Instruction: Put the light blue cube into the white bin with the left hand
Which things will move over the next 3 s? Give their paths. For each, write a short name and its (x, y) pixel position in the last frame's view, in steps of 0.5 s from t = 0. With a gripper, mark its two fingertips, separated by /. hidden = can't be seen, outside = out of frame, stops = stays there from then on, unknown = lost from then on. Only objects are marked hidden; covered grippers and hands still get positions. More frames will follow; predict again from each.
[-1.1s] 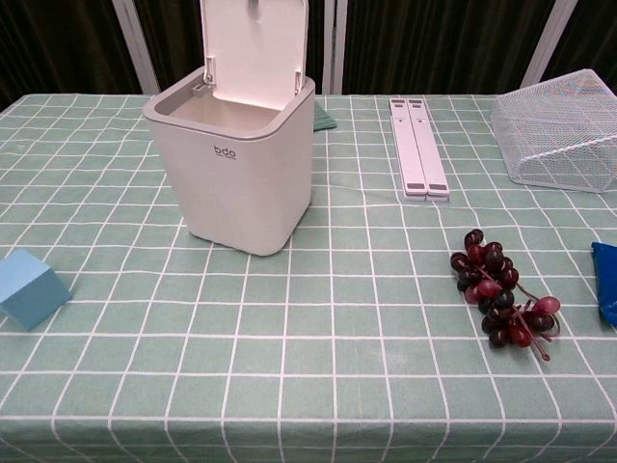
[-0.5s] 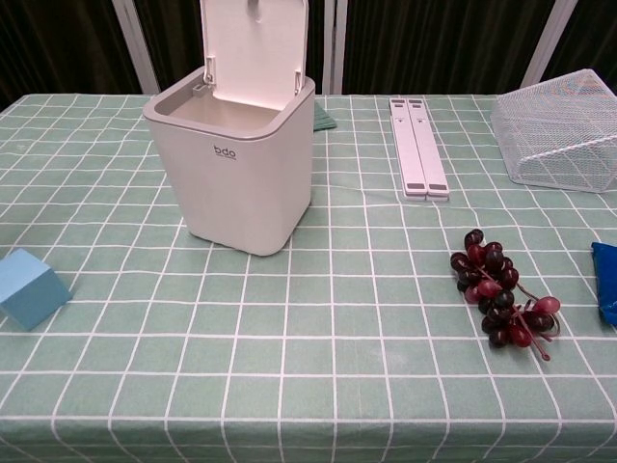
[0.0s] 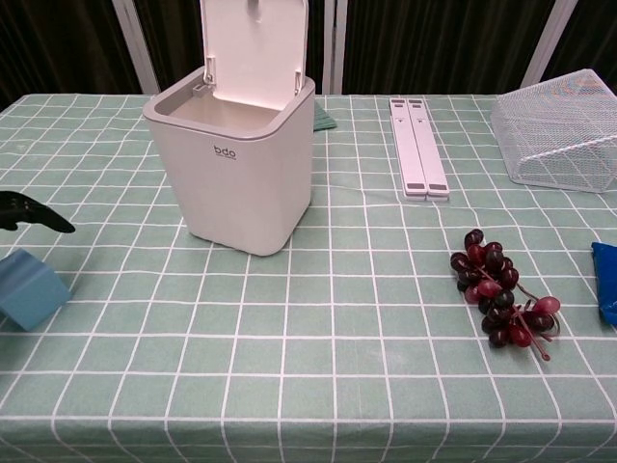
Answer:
light blue cube: (27, 288) (27, 288) (26, 272) hidden (117, 6) (203, 12) hidden
left gripper: (75, 230)/(0, 299) (76, 241)/(0, 326) (50, 253)/(12, 302) outside (132, 0)/(111, 18) (202, 0)/(186, 41) (174, 0)/(158, 53)

